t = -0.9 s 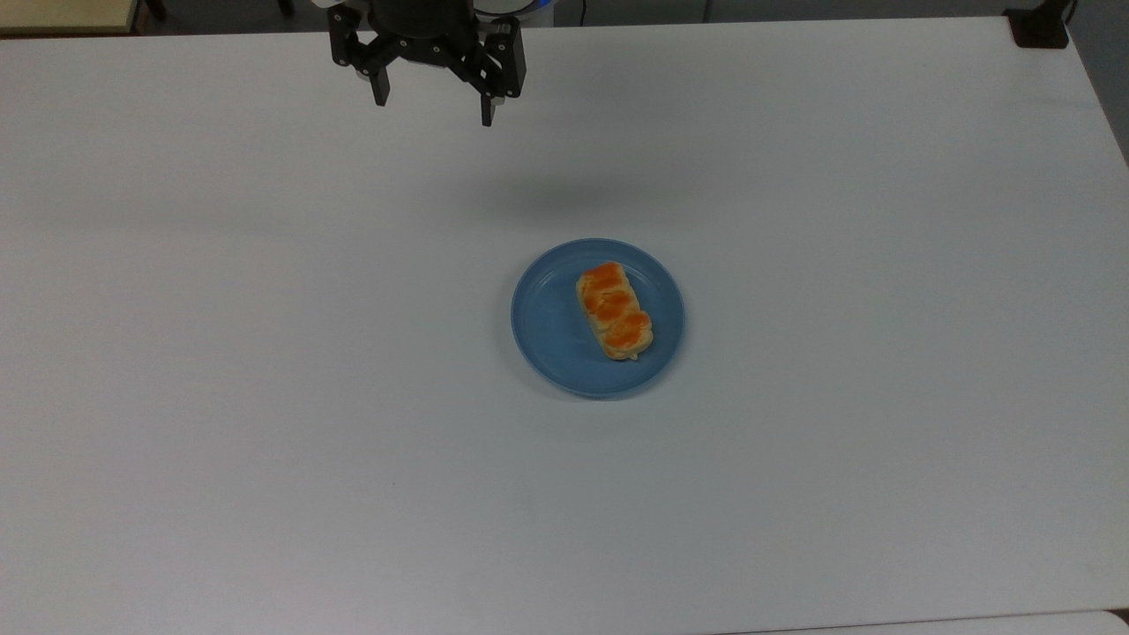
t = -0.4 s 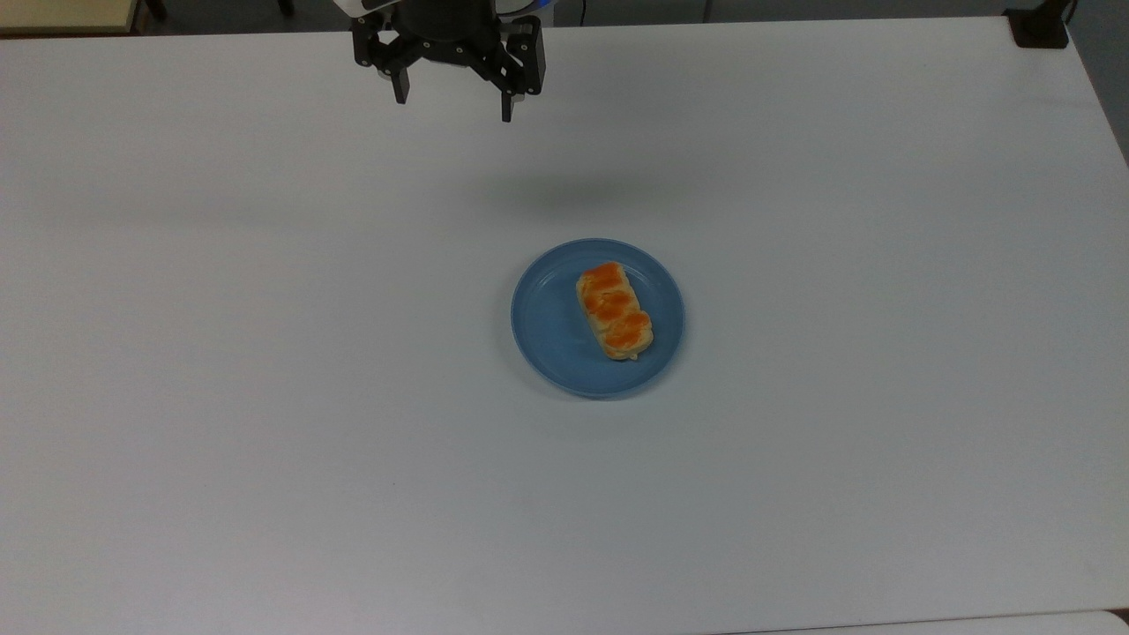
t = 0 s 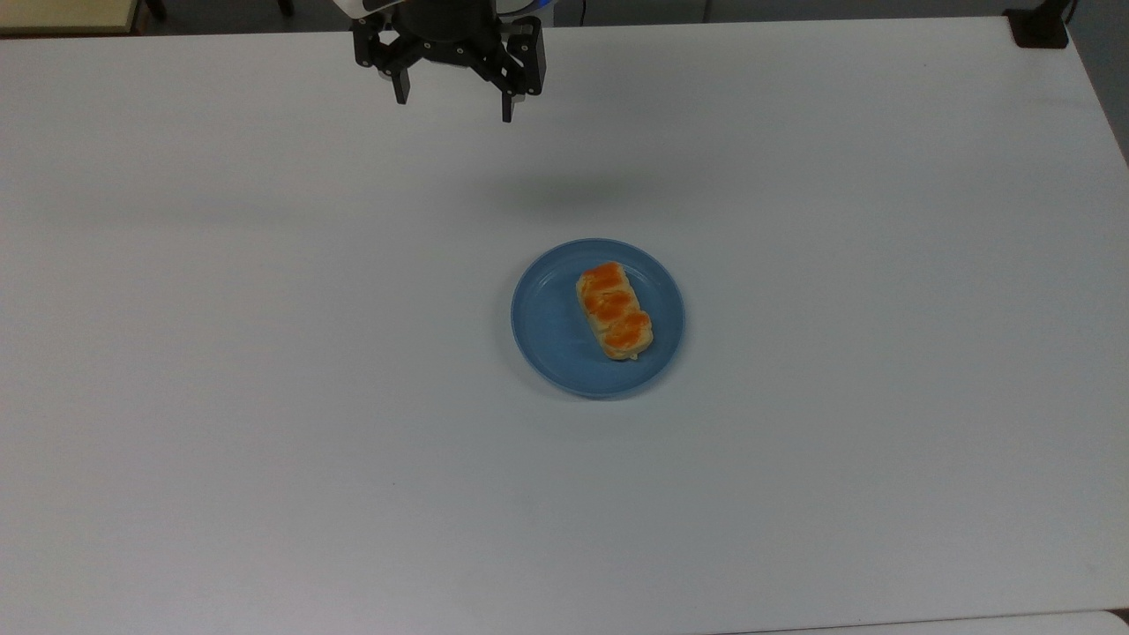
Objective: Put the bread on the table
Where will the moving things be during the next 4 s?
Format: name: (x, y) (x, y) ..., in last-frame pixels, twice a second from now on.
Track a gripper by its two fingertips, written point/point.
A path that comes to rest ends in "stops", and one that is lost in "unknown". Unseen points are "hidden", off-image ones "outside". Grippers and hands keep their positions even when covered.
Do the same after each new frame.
golden bread pastry: (614, 310) (614, 310) (614, 310) (614, 310) (614, 310) (583, 289) (483, 222) (444, 210) (415, 201)
black two-finger gripper: (400, 102)/(506, 122) (427, 106)/(531, 122) (544, 182)/(640, 182) (580, 297)/(661, 291) (585, 322)/(641, 313) (562, 298)/(608, 287) (461, 232)/(507, 222) (417, 218)/(474, 211) (385, 208)/(450, 203)

